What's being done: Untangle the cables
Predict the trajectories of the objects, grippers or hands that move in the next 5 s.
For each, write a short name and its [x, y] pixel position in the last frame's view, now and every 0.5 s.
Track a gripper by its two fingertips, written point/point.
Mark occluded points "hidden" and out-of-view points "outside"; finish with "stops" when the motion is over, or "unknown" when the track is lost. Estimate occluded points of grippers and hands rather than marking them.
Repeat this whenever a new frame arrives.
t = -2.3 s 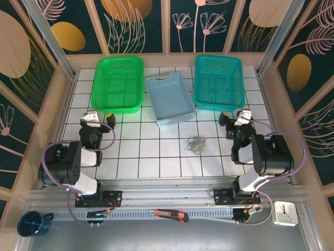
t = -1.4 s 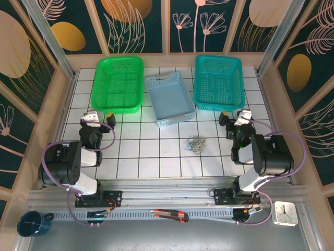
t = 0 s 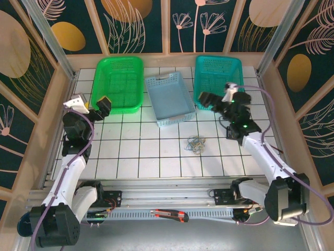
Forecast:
light blue basket: [170, 99] [170, 98] [170, 98] [168, 88] stops
tangled cable bundle: [196, 144] [196, 144] [196, 144] [196, 144] [196, 144] [196, 144] [196, 144] [196, 144] [187, 143] [182, 142] [182, 142]
blue cable: [194, 145] [194, 145] [194, 145] [194, 145] [194, 145] [194, 145] [194, 145] [194, 145] [185, 143] [179, 142] [180, 142]
yellow cable: [197, 145] [197, 145] [197, 145] [197, 145] [197, 145] [197, 145] [197, 145] [197, 145] [188, 144] [183, 143] hidden
robot's left gripper: [87, 101]/[104, 97] [93, 106]/[109, 101] [101, 106]/[113, 101] [106, 105]/[117, 100] [108, 105]/[119, 101] [130, 107]/[141, 106] [150, 113]/[162, 110] [152, 110]/[163, 107] [152, 111]/[163, 107] [149, 116]/[159, 112] [150, 117]/[160, 113]
robot's right gripper: [202, 94]/[215, 97] [162, 129]/[175, 131] [153, 118]/[166, 122] [154, 104]/[165, 110] [171, 101]/[182, 106] [190, 103]/[201, 110] [199, 103]/[210, 110] [196, 128]/[208, 134] [180, 138]/[192, 144] [179, 125]/[191, 129] [184, 138]/[189, 140]

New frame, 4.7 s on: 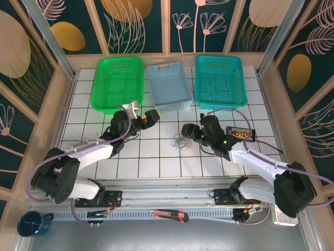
robot's right gripper: [184, 129]/[193, 133] [181, 142]/[187, 143] [178, 141]/[183, 141] [179, 141]/[185, 141] [179, 143]/[183, 143] [178, 146]/[182, 146] [175, 143]/[182, 142] [176, 140]/[182, 140] [178, 139]/[187, 139] [179, 140]/[185, 139] [185, 134]/[185, 134]

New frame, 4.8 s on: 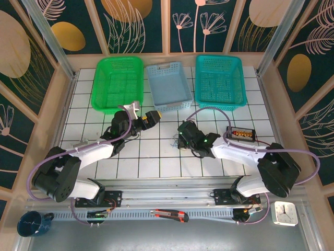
tangled cable bundle: [182, 142] [182, 142] [182, 142] [182, 142] [182, 142] [181, 141] [179, 140] [176, 138] [182, 135] [184, 132] [185, 131]
blue cable: [180, 142] [180, 142] [180, 142] [180, 142] [180, 142] [180, 141] [179, 138] [177, 136] [183, 133] [185, 129] [186, 128]
yellow cable: [183, 143] [183, 143] [183, 143] [183, 143] [183, 143] [182, 142] [180, 140] [176, 138] [182, 134] [184, 131] [185, 130]
robot's left gripper: [150, 118]/[160, 114] [162, 125]/[170, 123] [169, 139]/[174, 139] [172, 144]/[175, 144] [173, 143]/[176, 144] [175, 143]/[175, 143] [179, 135]/[179, 135] [185, 123]/[185, 123] [186, 120]/[186, 120] [188, 115]/[188, 115] [189, 115]/[189, 115]
robot's right gripper: [183, 138]/[183, 138] [189, 129]/[197, 130] [188, 133]/[198, 135] [188, 132]/[198, 135] [188, 133]/[198, 135] [185, 132]/[194, 134] [182, 128]/[192, 131] [187, 135]/[196, 138] [193, 125]/[203, 128] [190, 127]/[199, 127] [184, 120]/[193, 119]

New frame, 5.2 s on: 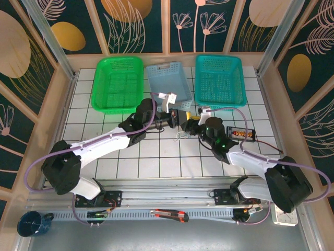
tangled cable bundle: [185, 132] [190, 130] [190, 138] stops
blue cable: [186, 128] [191, 119] [196, 107] [195, 93] [185, 75] [157, 79] [138, 79] [116, 85] [120, 89] [117, 92] [117, 92]
yellow cable: [185, 130] [190, 125] [192, 134] stops
robot's left gripper: [190, 114]/[190, 114] [195, 101]/[196, 101] [198, 73]/[198, 73] [190, 68]/[190, 68] [169, 45]/[169, 45] [162, 55]/[162, 55] [141, 51]/[141, 51] [111, 50]/[111, 50] [110, 68]/[120, 64] [109, 62]/[124, 58] [138, 97]/[151, 96]
robot's right gripper: [182, 118]/[191, 118] [186, 121]/[191, 122] [190, 132]/[195, 132] [190, 133]/[196, 134] [190, 134]/[196, 135] [186, 130]/[196, 131] [186, 125]/[198, 127] [189, 122]/[201, 124] [192, 122]/[204, 125] [193, 122]/[205, 125] [194, 128]/[205, 131]

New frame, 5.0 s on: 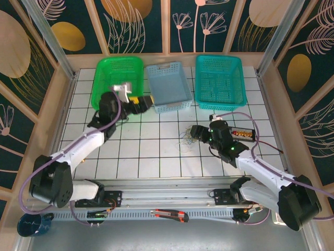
yellow cable: [190, 135] [190, 135] [190, 135] [190, 135] [190, 135] [190, 134] [186, 134] stops
robot's left gripper: [139, 98]/[151, 97] [154, 125]/[166, 124] [160, 115]/[170, 113] [154, 113]/[163, 108] [154, 114]/[162, 109] [156, 114]/[164, 110] [162, 118]/[170, 116] [158, 122]/[168, 122] [175, 125]/[183, 128] [177, 128]/[183, 131] [177, 129]/[182, 131]
robot's right gripper: [194, 128]/[205, 131] [191, 131]/[201, 132] [189, 125]/[200, 125] [186, 127]/[195, 126] [189, 122]/[198, 121] [196, 125]/[204, 129] [184, 126]/[189, 131] [182, 117]/[187, 122] [194, 123]/[201, 128] [195, 128]/[202, 132] [196, 129]/[203, 134]

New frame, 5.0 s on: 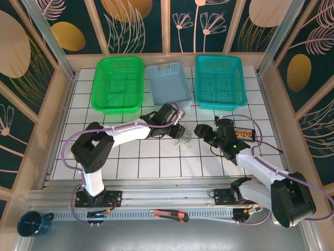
yellow cable: [184, 134] [184, 132] [183, 130] [182, 125] [182, 122] [182, 120] [183, 118] [194, 100] [208, 83] [221, 78] [220, 80]
robot's left gripper: [177, 129]/[182, 131] [180, 130]/[180, 130] [186, 120]/[186, 120] [183, 117]/[183, 117] [179, 117]/[179, 117] [179, 116]/[179, 116] [180, 116]/[180, 116] [178, 118]/[183, 120] [169, 120]/[183, 124] [163, 118]/[176, 118] [158, 117]/[171, 116]
robot's right gripper: [196, 129]/[203, 134] [194, 130]/[201, 134] [186, 133]/[193, 136] [189, 130]/[196, 134] [196, 115]/[202, 119] [186, 116]/[191, 118] [186, 111]/[186, 111] [189, 94]/[189, 94] [219, 77]/[219, 77] [226, 71]/[226, 71] [222, 66]/[226, 71]

